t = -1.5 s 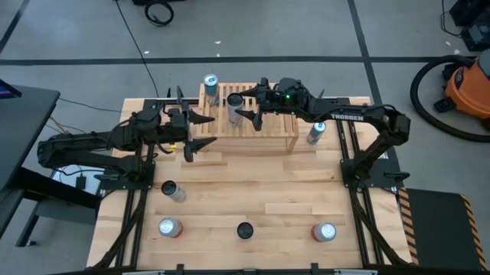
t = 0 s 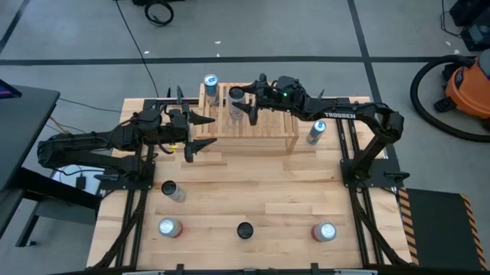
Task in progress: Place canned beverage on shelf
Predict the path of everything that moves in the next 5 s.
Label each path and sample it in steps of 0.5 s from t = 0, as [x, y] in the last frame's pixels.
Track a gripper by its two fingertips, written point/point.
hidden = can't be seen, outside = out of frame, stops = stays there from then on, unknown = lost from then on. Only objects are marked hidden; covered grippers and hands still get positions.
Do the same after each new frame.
silver can with black top: [237, 103] [237, 95] [238, 87] stops
robot's right gripper: [233, 102]/[237, 89] [227, 93]/[231, 80] [232, 84]/[237, 73] [231, 88]/[235, 75] [231, 88]/[236, 75] [231, 92]/[237, 77] [233, 88]/[240, 71] [261, 90]/[267, 72] [292, 105]/[301, 89] [292, 134]/[298, 116] [285, 172]/[287, 150]

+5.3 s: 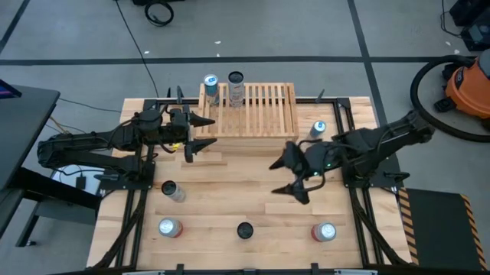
silver can with black top: [245, 229] [245, 229] [245, 229] [245, 229] [245, 229] [245, 229] [245, 229] [245, 229] [246, 230] [239, 211] [232, 192]
robot's right gripper: [272, 194]/[270, 171] [258, 230]/[251, 207] [263, 253]/[248, 233] [265, 248]/[246, 233] [259, 236]/[240, 221] [256, 239]/[237, 224] [253, 241]/[235, 226] [252, 242]/[234, 228] [251, 242]/[237, 232] [239, 234]/[230, 221] [226, 199]/[225, 183]

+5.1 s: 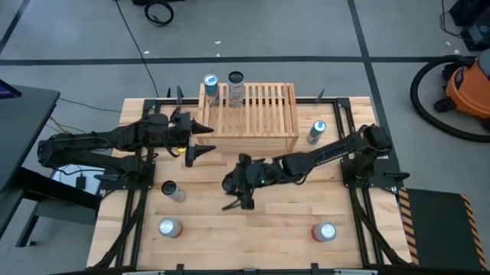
silver can with black top: [230, 188] [242, 154] [260, 95] [261, 89] stops
robot's right gripper: [226, 192]/[226, 177] [239, 152]/[242, 137] [258, 93]/[264, 81] [256, 83]/[263, 72] [255, 86]/[260, 76] [255, 87]/[261, 76] [254, 88]/[261, 75] [258, 83]/[267, 69] [269, 79]/[277, 64] [296, 99]/[297, 79] [326, 137]/[313, 113]

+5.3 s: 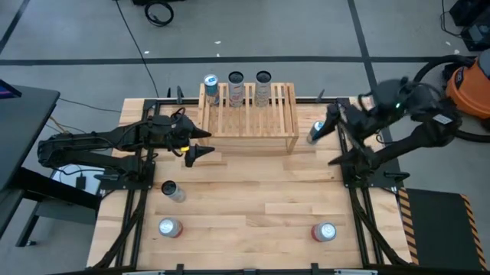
red and silver can: [324, 232] [324, 232] [324, 232] [324, 232] [324, 232] [324, 232] [323, 231] [322, 229] [322, 228] [313, 189] [299, 137]
robot's right gripper: [328, 166]/[312, 143] [307, 185]/[304, 164] [293, 209]/[291, 191] [319, 225]/[316, 203] [334, 234]/[331, 211] [334, 241]/[332, 218] [328, 245]/[327, 222] [325, 242]/[325, 223] [322, 233]/[324, 217] [313, 194]/[318, 180] [300, 142]/[305, 129]

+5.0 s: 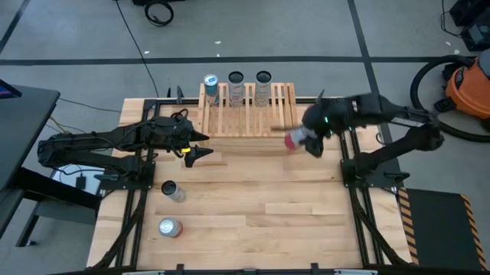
red and silver can: [299, 137] [294, 121] [289, 106] [286, 93] stops
robot's right gripper: [300, 142]/[305, 129] [290, 107]/[296, 95] [286, 95]/[292, 84] [285, 97]/[292, 86] [283, 97]/[290, 87] [282, 99]/[291, 85] [284, 92]/[293, 79] [298, 89]/[308, 75] [313, 109]/[327, 97] [310, 125]/[325, 116] [314, 128]/[331, 121]

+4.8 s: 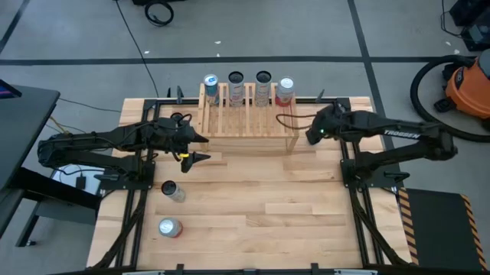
slim blue and silver can: hidden hidden hidden hidden hidden hidden hidden [287, 142] [266, 150] [253, 155] [253, 157]
robot's left gripper: [209, 141]/[211, 156] [209, 141]/[211, 156] [209, 141]/[211, 156] [209, 141]/[211, 156] [209, 141]/[211, 156] [223, 147]/[224, 163] [243, 144]/[245, 160] [248, 144]/[250, 160] [252, 150]/[254, 165] [253, 152]/[254, 168] [253, 152]/[254, 163]
robot's right gripper: [312, 129]/[329, 122] [314, 130]/[331, 126] [311, 130]/[327, 127] [310, 131]/[321, 127] [311, 132]/[321, 128] [314, 130]/[324, 124] [298, 135]/[307, 128] [282, 142]/[290, 133] [260, 153]/[267, 143] [247, 159]/[254, 148] [247, 160]/[254, 147]

